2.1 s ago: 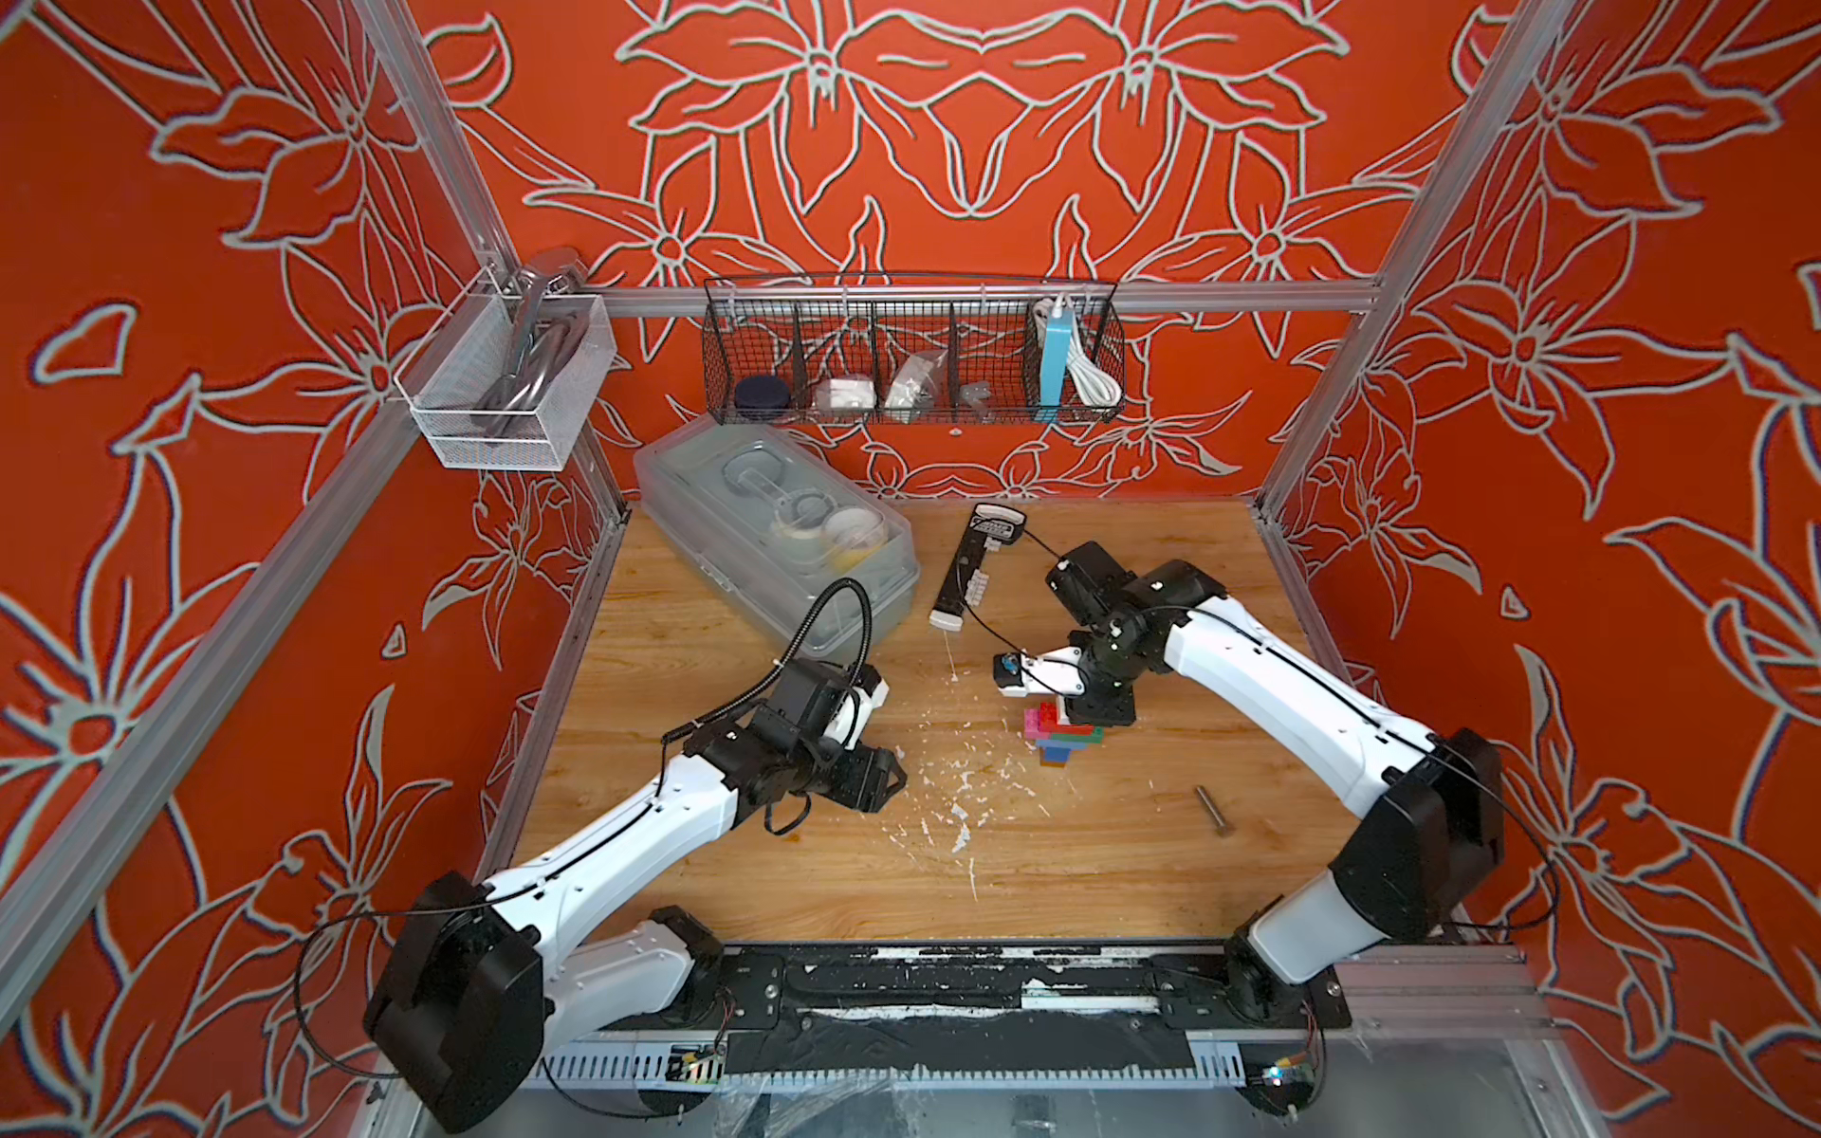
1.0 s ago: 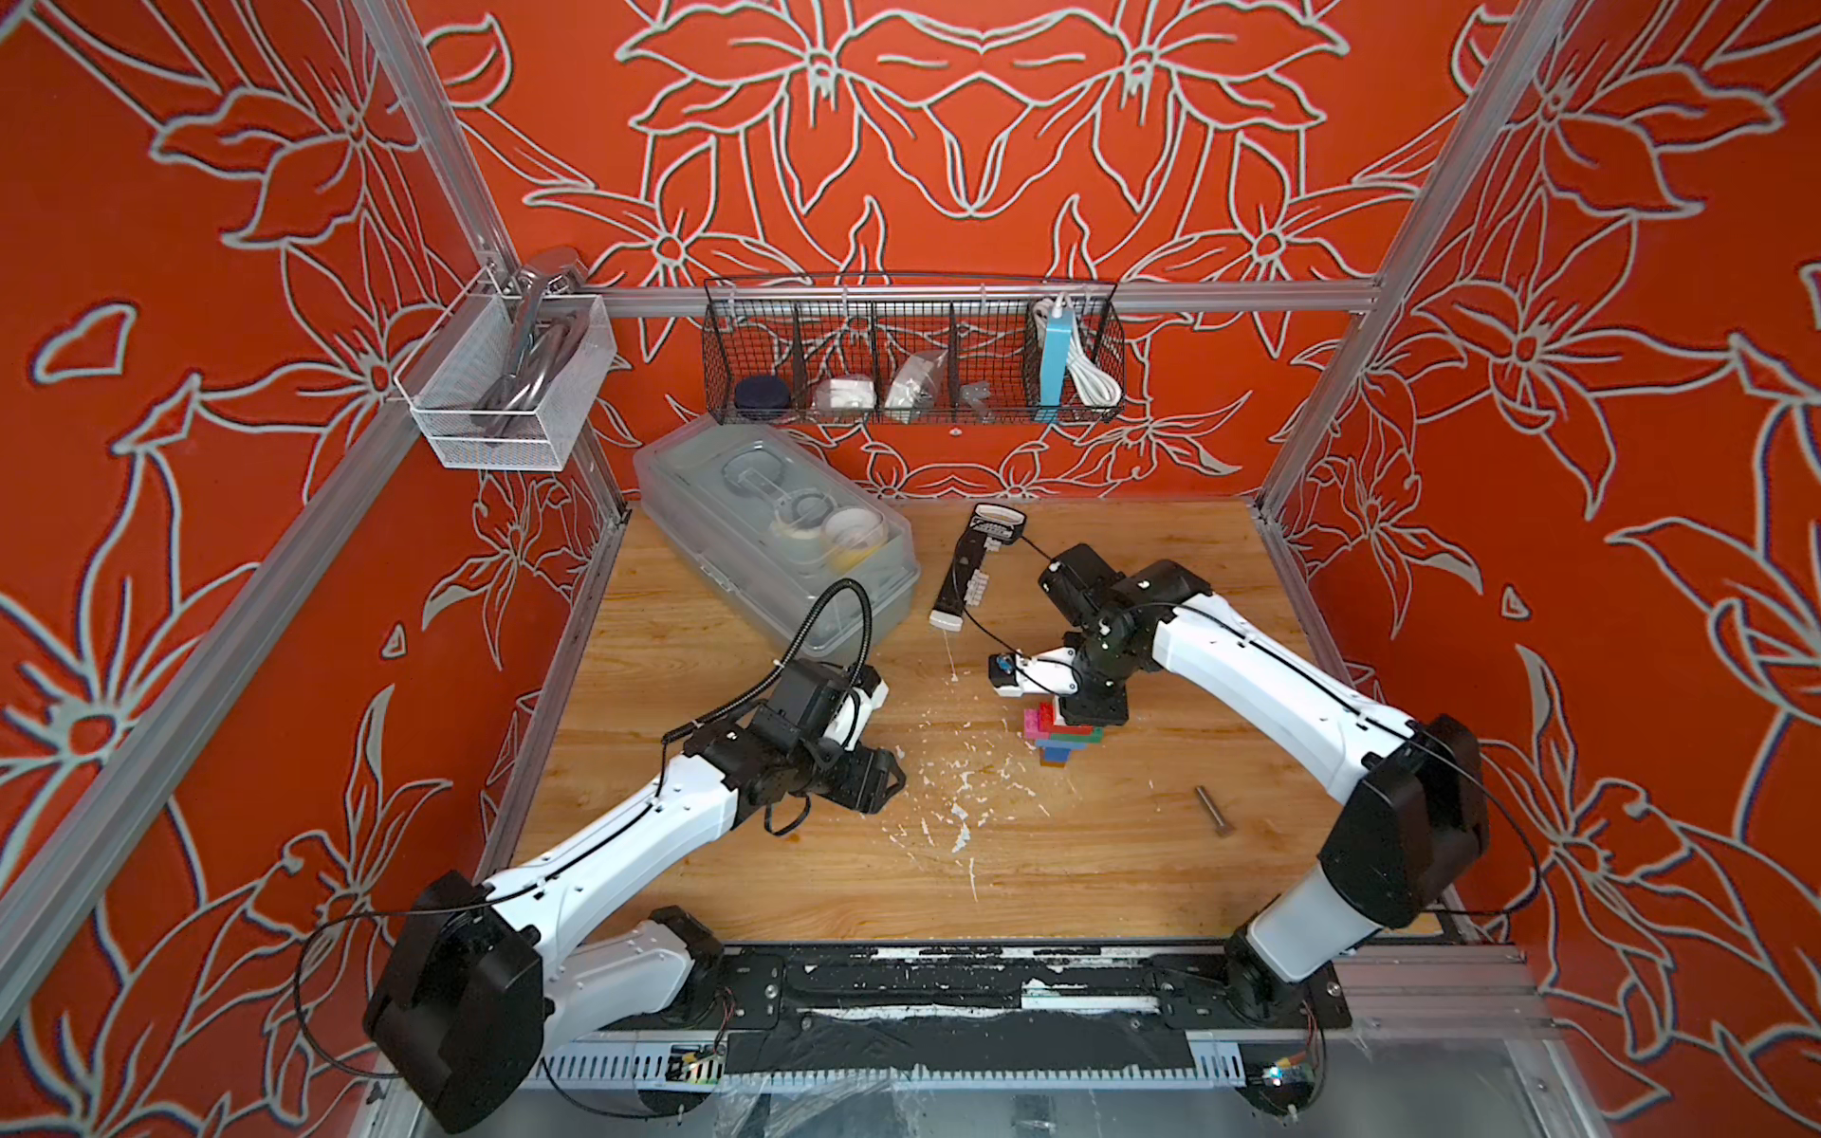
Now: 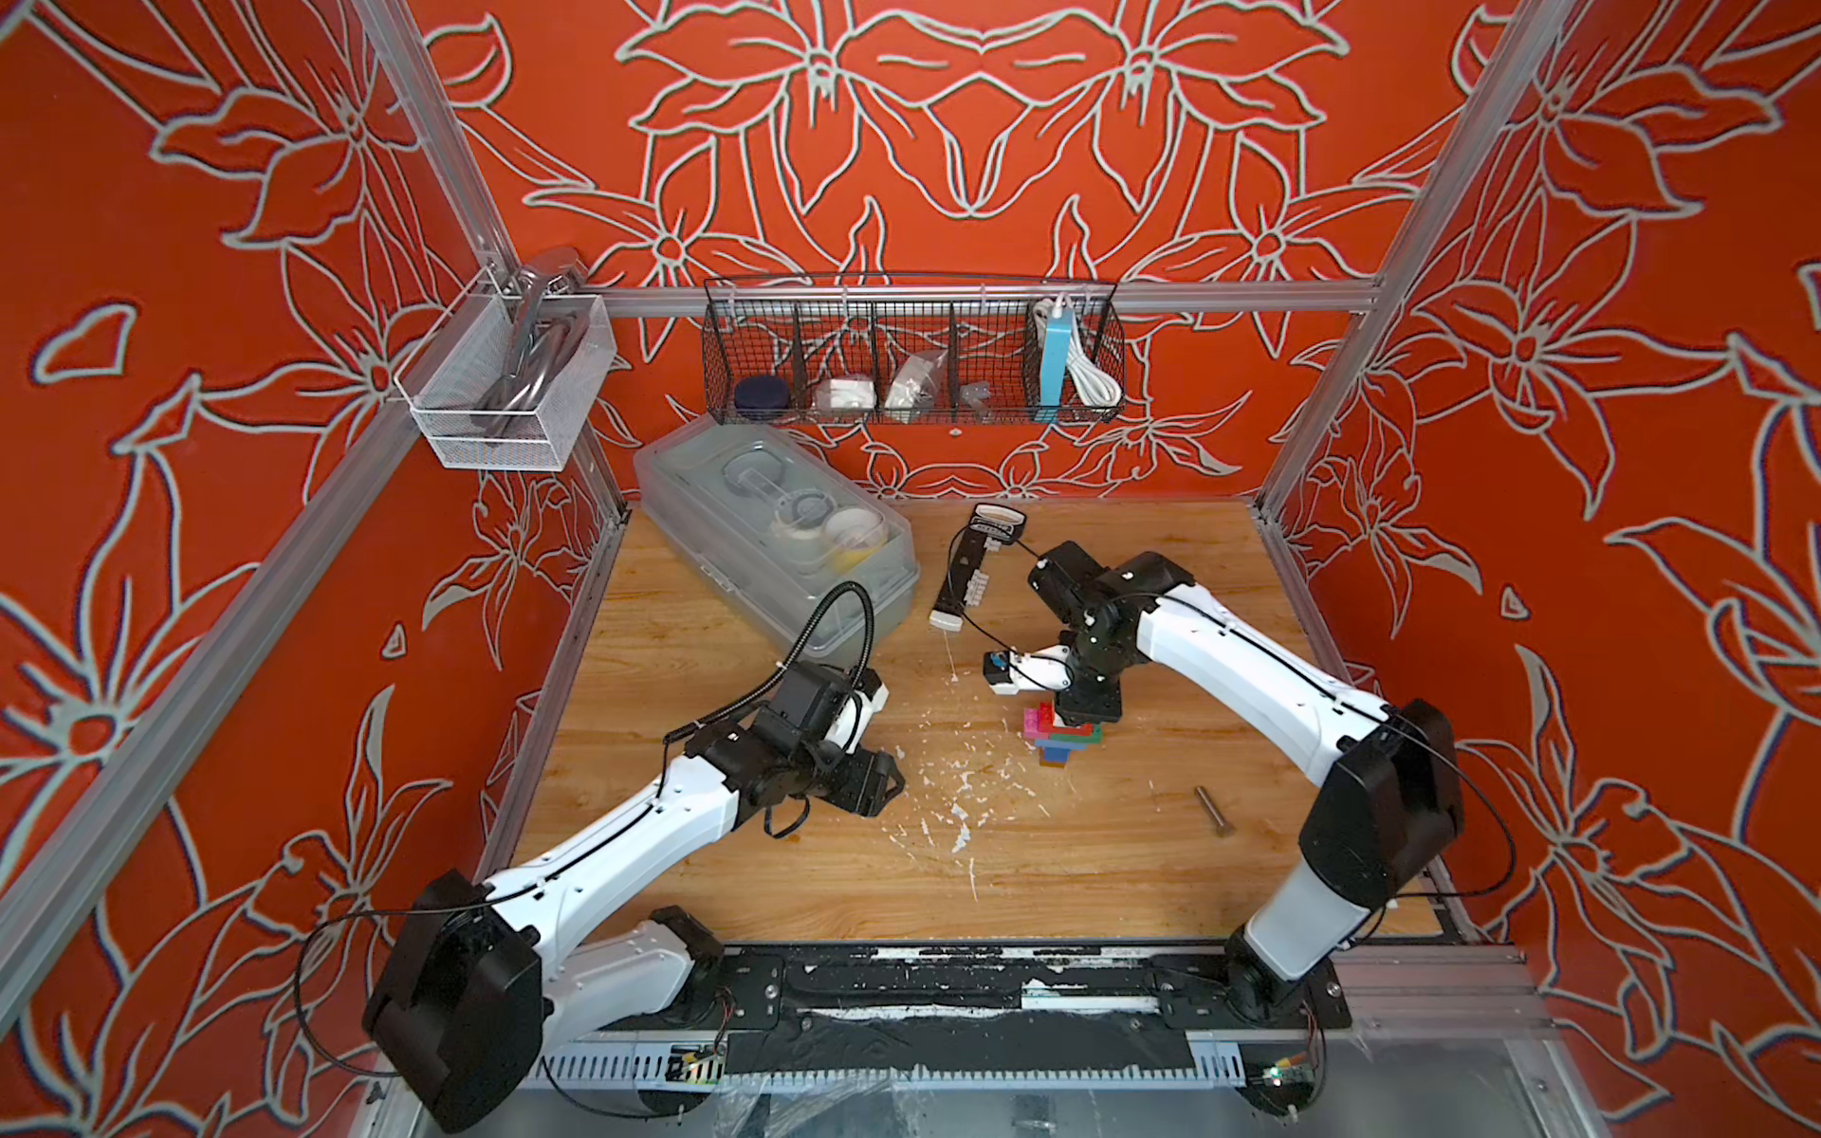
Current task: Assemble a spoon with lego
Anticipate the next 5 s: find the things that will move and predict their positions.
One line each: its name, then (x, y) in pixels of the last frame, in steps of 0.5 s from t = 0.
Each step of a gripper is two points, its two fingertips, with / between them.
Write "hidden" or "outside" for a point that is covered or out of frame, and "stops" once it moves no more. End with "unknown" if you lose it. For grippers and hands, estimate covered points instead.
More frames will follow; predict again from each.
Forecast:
multicoloured lego assembly: (1061, 731) (1061, 731) (1059, 729) (1059, 728) (1054, 726) (1034, 714) (1018, 698) (1010, 695) (1006, 706) (1004, 714) (1004, 721)
robot's right gripper: (1066, 726)/(1066, 705) (1066, 729)/(1066, 700) (1063, 739)/(1062, 703) (1059, 736)/(1059, 716) (1055, 728)/(1058, 708) (1042, 704)/(1053, 699) (1028, 695)/(1033, 699) (1020, 692)/(1024, 699) (1017, 704)/(1021, 712) stops

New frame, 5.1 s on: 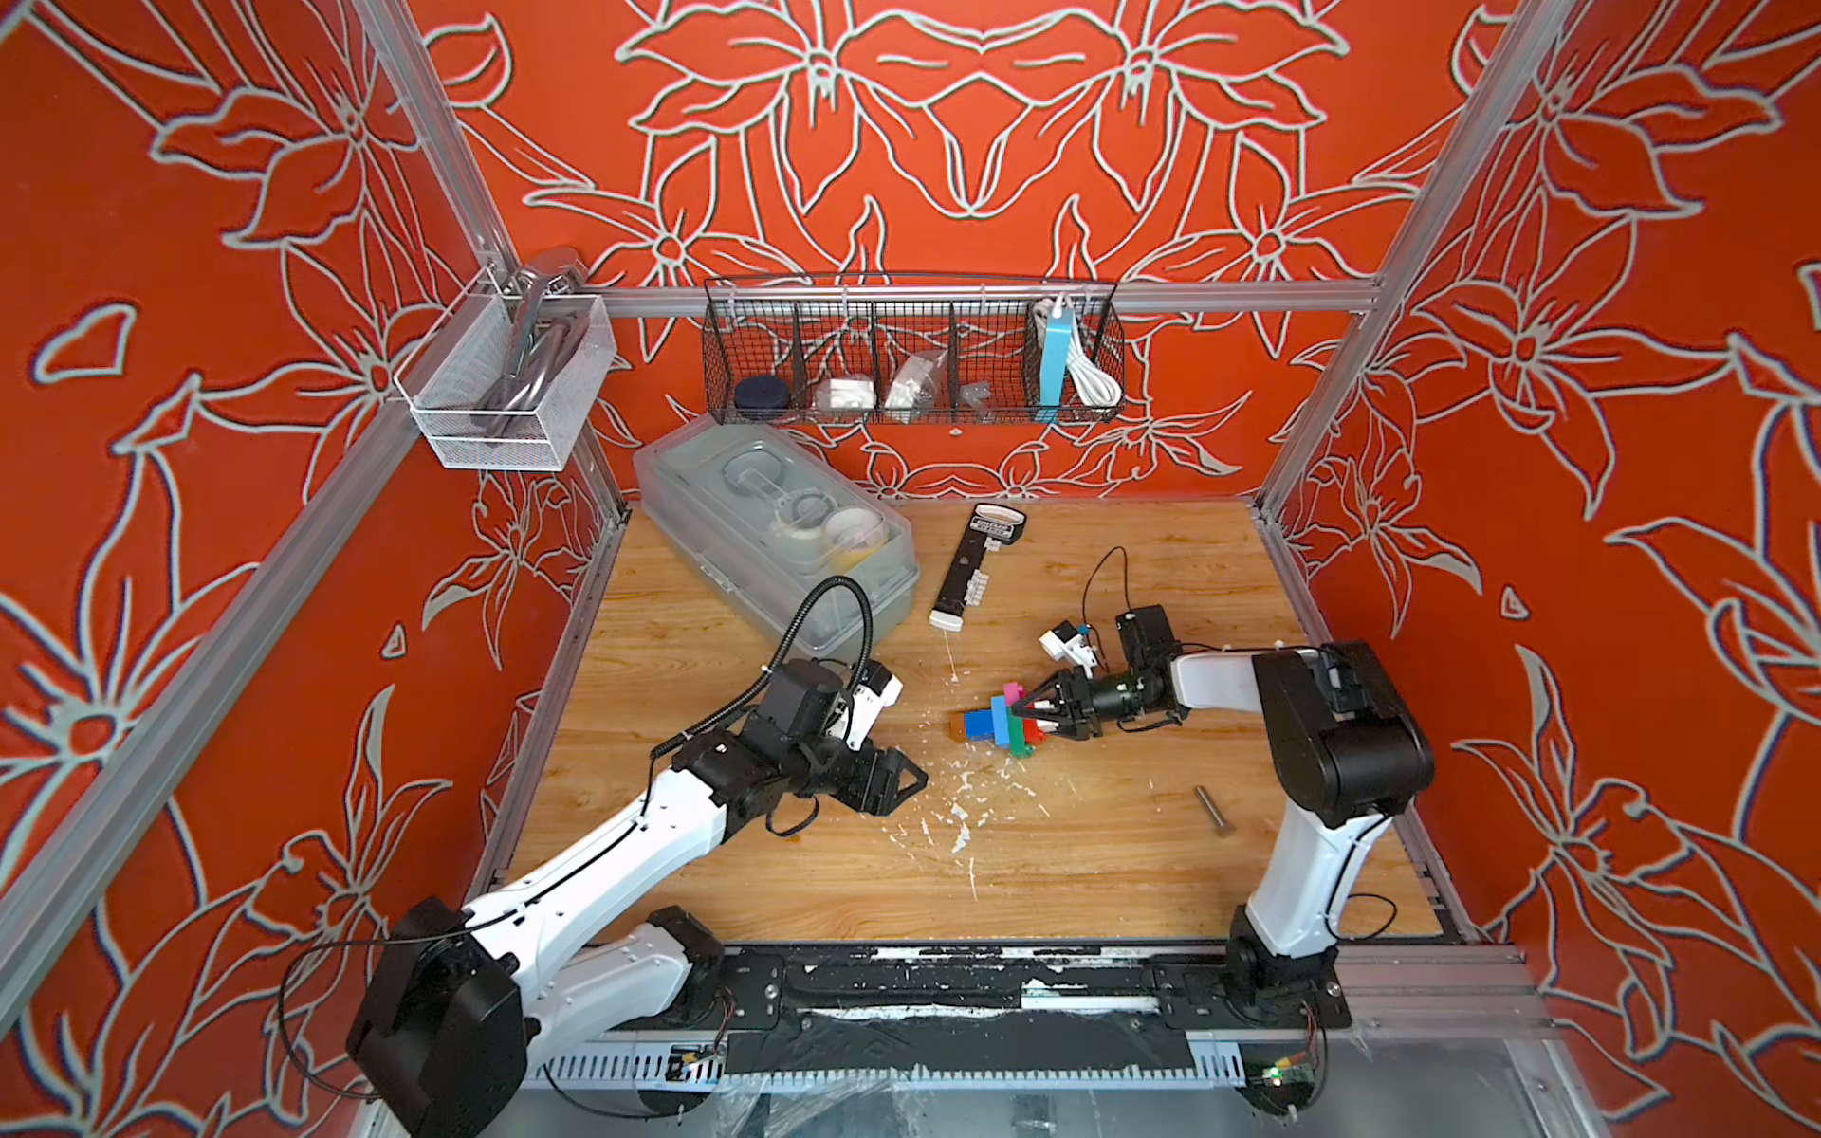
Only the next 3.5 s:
robot's left gripper: (887, 762)/(925, 781) (885, 762)/(923, 781) (890, 761)/(928, 779) (962, 699)/(999, 712) (996, 742)/(1032, 755) (964, 741)/(1022, 761) (717, 684)/(788, 686) (712, 680)/(779, 678)
robot's right gripper: (1015, 709)/(1023, 721) (1015, 702)/(1036, 726) (1038, 690)/(1081, 700) (1097, 663)/(1157, 673) (1120, 685)/(1186, 697) (1174, 692)/(1251, 704) (1190, 699)/(1265, 710) (1176, 660)/(1250, 667)

